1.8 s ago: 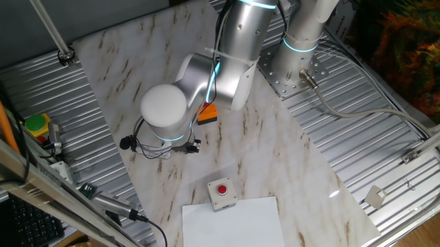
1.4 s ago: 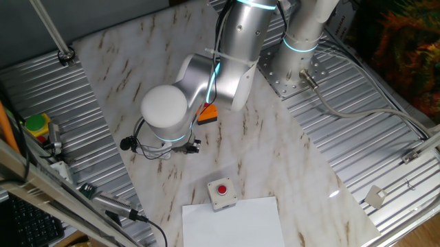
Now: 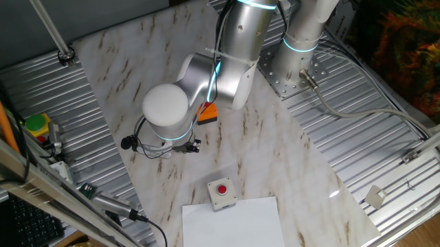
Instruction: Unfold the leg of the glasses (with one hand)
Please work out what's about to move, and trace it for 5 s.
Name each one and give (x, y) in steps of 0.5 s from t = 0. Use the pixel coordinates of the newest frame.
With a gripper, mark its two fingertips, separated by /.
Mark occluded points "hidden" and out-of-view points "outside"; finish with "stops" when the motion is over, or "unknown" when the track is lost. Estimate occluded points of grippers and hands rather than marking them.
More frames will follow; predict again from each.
thin dark red-framed glasses: hidden hidden hidden hidden (169, 139) (167, 138) (167, 134) (168, 130) (169, 129) stops
gripper: (186, 151)/(183, 151) (185, 151)/(184, 151) (182, 152)/(181, 152) (180, 147)/(179, 147) (176, 147)/(175, 147) (170, 146)/(169, 145) (170, 138)/(169, 138) (172, 134)/(171, 134) (172, 133)/(171, 133) stops

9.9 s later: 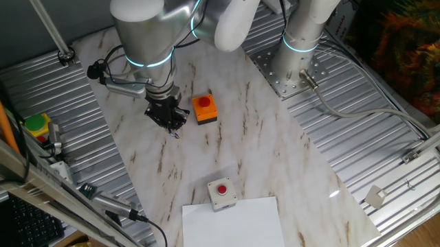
thin dark red-framed glasses: (172, 131) (172, 132) (172, 135) (172, 136) (173, 137) (171, 137) (173, 135) (173, 135) (157, 124) (153, 134) (153, 134)
gripper: (173, 131)/(172, 131) (173, 131)/(172, 131) (173, 132)/(172, 132) (173, 132)/(172, 132) (173, 132)/(172, 131) (173, 130)/(172, 129) (173, 128)/(172, 128) (173, 128)/(172, 128) (175, 128)/(170, 128) (179, 128)/(166, 127) (176, 130)/(164, 128)

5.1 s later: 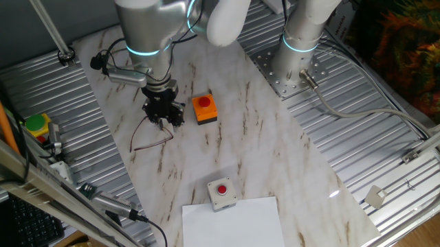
gripper: (175, 130)/(163, 128) (170, 134)/(159, 130) (168, 134)/(159, 128) (165, 134)/(161, 130) (162, 134)/(158, 131) (162, 132)/(158, 129) stops

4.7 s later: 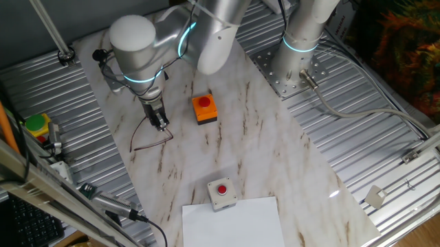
gripper: (160, 130)/(158, 125) (159, 130)/(157, 126) (156, 132)/(153, 128) (150, 137)/(148, 133) (150, 137)/(147, 133) (149, 141)/(147, 137) (149, 141)/(146, 137) (147, 143)/(144, 139) stops

